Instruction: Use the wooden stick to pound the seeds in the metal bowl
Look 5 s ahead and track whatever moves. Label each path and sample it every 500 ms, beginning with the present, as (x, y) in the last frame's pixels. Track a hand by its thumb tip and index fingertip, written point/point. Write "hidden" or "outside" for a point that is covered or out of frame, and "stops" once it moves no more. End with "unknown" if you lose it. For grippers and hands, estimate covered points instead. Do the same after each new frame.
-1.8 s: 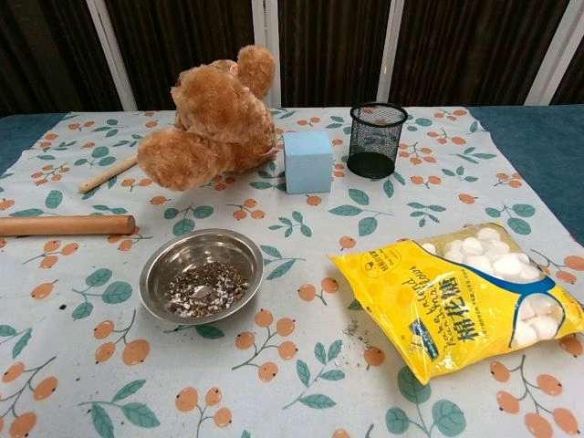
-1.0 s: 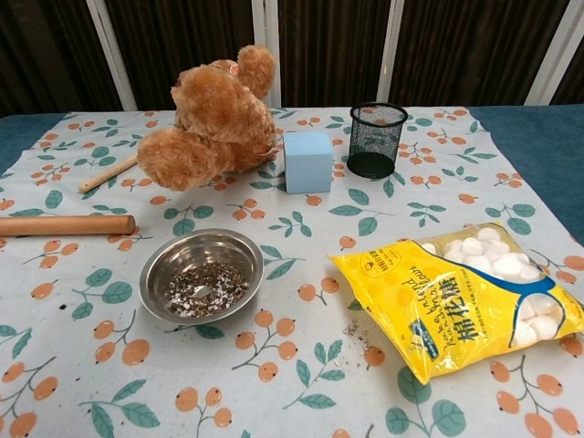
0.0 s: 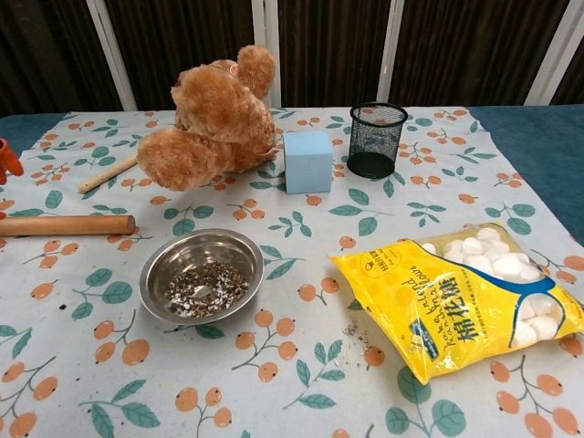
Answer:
thick brown wooden stick: (60, 225) (60, 225) (60, 225) (60, 225) (60, 225) (57, 230) (54, 227) (50, 210) (45, 187) (67, 150) (126, 123)
left robot hand with orange fingertips: (4, 215)/(19, 173) (58, 230)/(67, 201) (98, 239)/(101, 218) (111, 239)/(111, 218) (118, 237)/(116, 219) (119, 228)/(115, 211) (119, 209)/(113, 191) (110, 172)/(103, 153) (90, 125)/(81, 104) (98, 70)/(86, 50) (147, 33)/(133, 18)

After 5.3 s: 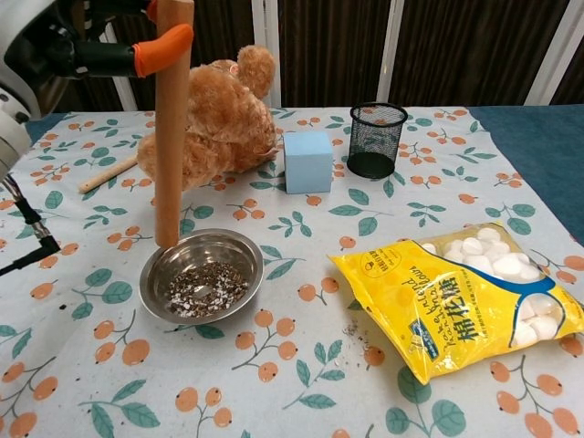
thick brown wooden stick: (171, 122) (211, 141) (227, 154) (224, 184) (219, 192) (228, 172) (225, 191) (218, 188) (214, 184) (208, 191) (213, 160)
left robot hand with orange fingertips: (191, 31)/(179, 18) (233, 55)/(222, 29) (248, 74)/(236, 44) (244, 110)/(234, 82) (238, 120)/(228, 91) (249, 96)/(239, 63) (244, 120)/(235, 88) (232, 115)/(223, 82) (228, 112)/(220, 78) (220, 122)/(213, 87) (227, 85)/(218, 49)

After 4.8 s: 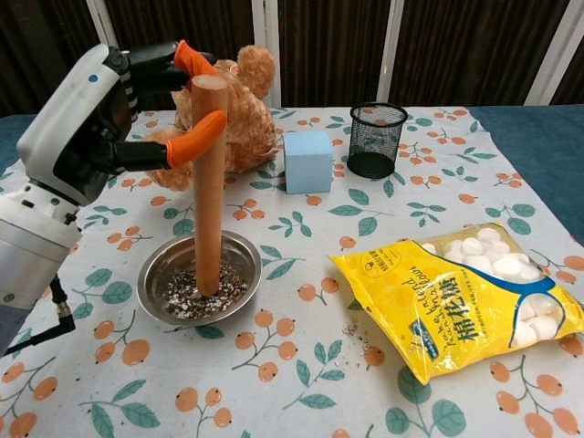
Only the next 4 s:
thick brown wooden stick: (209, 185) (218, 123) (204, 109) (104, 92) (7, 129) (4, 206) (15, 235) (44, 237) (47, 236)
left robot hand with orange fingertips: (223, 115)/(215, 78) (235, 40)/(223, 5) (224, 32)/(213, 0) (136, 33)/(125, 0) (47, 129)/(51, 97) (35, 216)/(42, 190) (55, 242)/(57, 218) (58, 240)/(88, 203) (12, 235)/(44, 126)

